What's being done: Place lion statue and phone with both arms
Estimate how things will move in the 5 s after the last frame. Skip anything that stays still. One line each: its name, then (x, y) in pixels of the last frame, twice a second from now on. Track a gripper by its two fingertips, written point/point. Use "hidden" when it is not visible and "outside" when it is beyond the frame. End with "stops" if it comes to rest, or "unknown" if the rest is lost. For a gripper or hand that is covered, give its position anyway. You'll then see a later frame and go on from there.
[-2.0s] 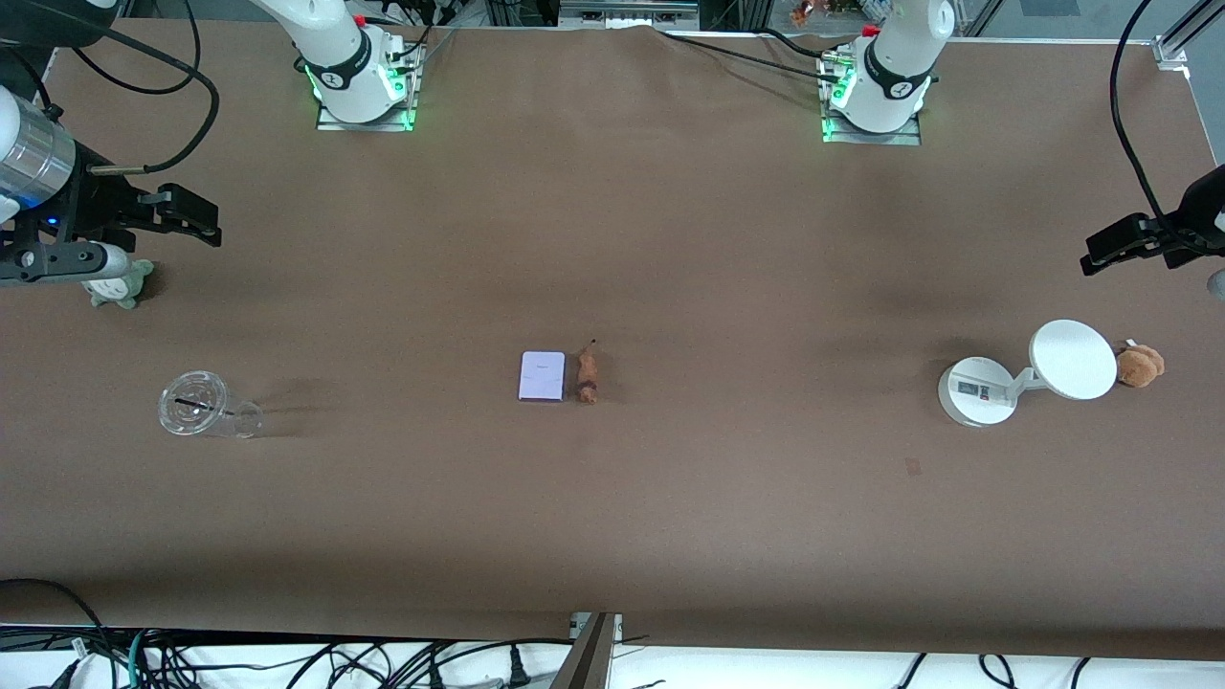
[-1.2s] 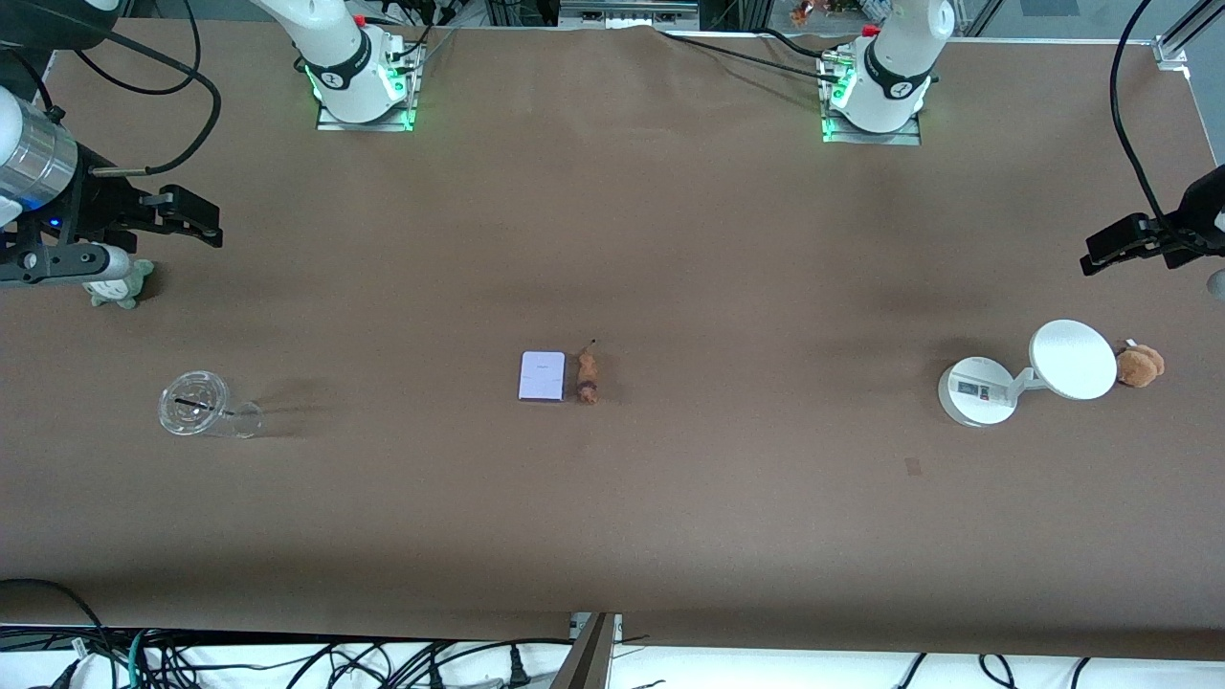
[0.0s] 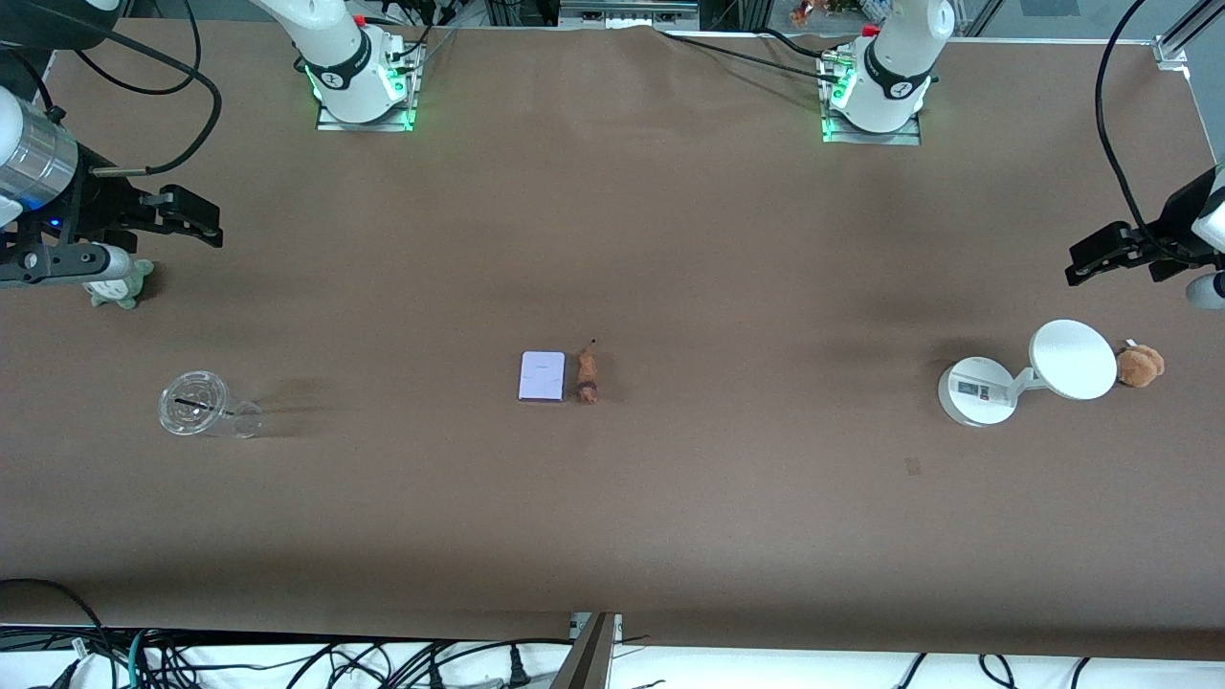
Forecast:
robot's left gripper: (1071, 277)/(1149, 273) (1044, 290)/(1120, 288) (989, 303)/(1057, 304) (925, 298)/(988, 296) (775, 309)/(834, 299) (652, 341)/(705, 326) (591, 359)/(642, 345) (563, 374)/(613, 366) (559, 379)/(607, 376) (573, 382)/(592, 382) (637, 420)/(657, 420)

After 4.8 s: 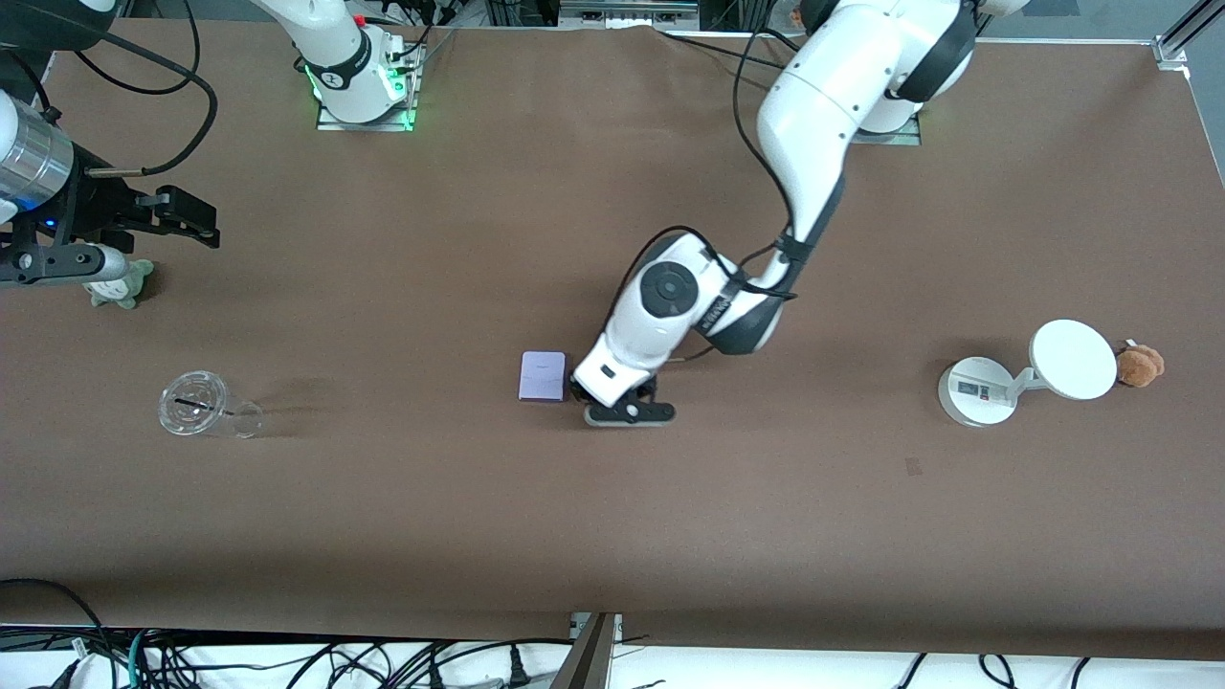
small brown lion statue: hidden hidden (809, 406) (883, 396) (929, 406) (931, 411) (920, 406) (909, 402) stops
lavender folded phone: (542, 375) (542, 375) (542, 375) (542, 375) (542, 375) (542, 375) (542, 375) (542, 375) (512, 383) (467, 396) (422, 409)
robot's left gripper: (587, 401)/(606, 401) (712, 430)/(733, 429) (796, 403)/(818, 403) (872, 396)/(893, 396) (912, 405)/(932, 407) (918, 413)/(938, 416) (901, 407)/(920, 410) (893, 404)/(912, 407) (890, 404)/(909, 408) (882, 401)/(922, 408) (888, 406)/(938, 414)
robot's right gripper: (135, 245)/(213, 240) (146, 251)/(223, 246) (210, 287)/(281, 278) (348, 334)/(412, 332) (454, 380)/(508, 382) (495, 374)/(545, 380) (510, 372)/(559, 380) (515, 373)/(563, 381) (515, 375)/(564, 382) (512, 384)/(554, 390) (419, 412)/(464, 414)

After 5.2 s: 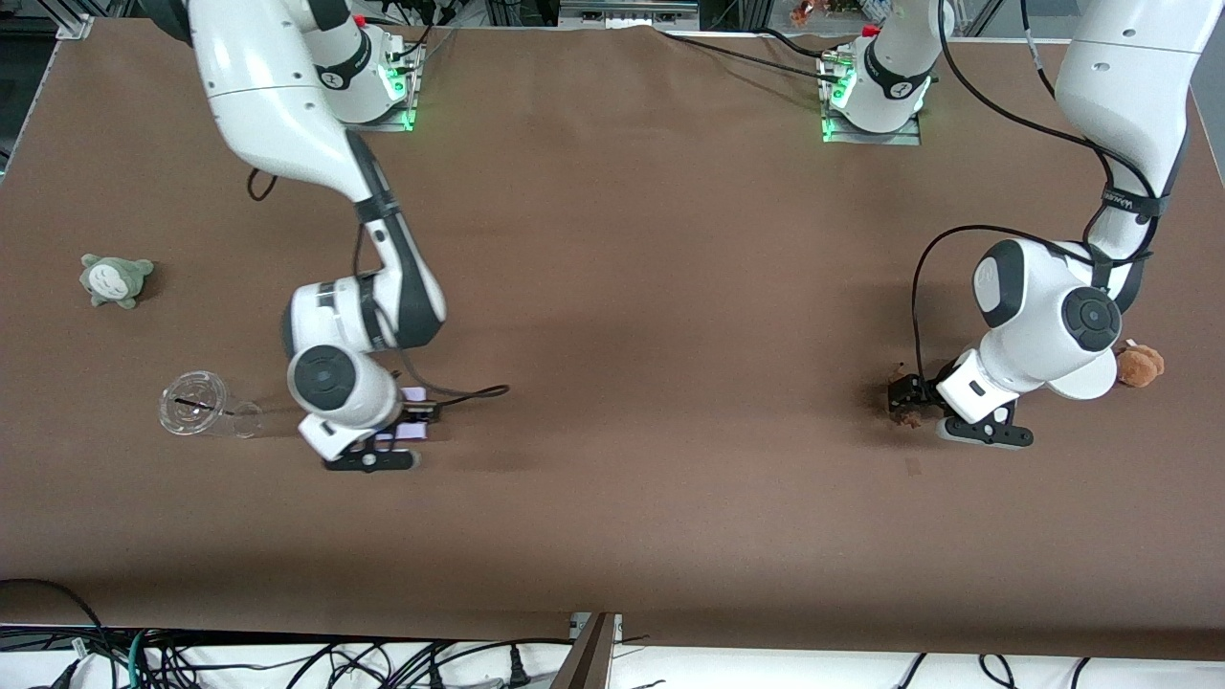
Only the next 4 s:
lavender folded phone: (406, 413) (348, 416) (318, 417) stops
robot's left gripper: (893, 407)/(944, 415) (923, 382)/(980, 391) (1026, 310)/(1097, 315) (1094, 269)/(1174, 268) (1098, 279)/(1177, 277) (1101, 284)/(1182, 282) (1106, 288)/(1188, 285) (1100, 294)/(1180, 292) (1093, 294)/(1174, 294)
robot's right gripper: (375, 417)/(421, 417) (311, 421)/(357, 422) (290, 418)/(335, 420) (288, 420)/(333, 422) (286, 424)/(331, 425) (287, 429)/(340, 430) (290, 429)/(349, 425) (241, 365)/(308, 360) (182, 319)/(257, 315)

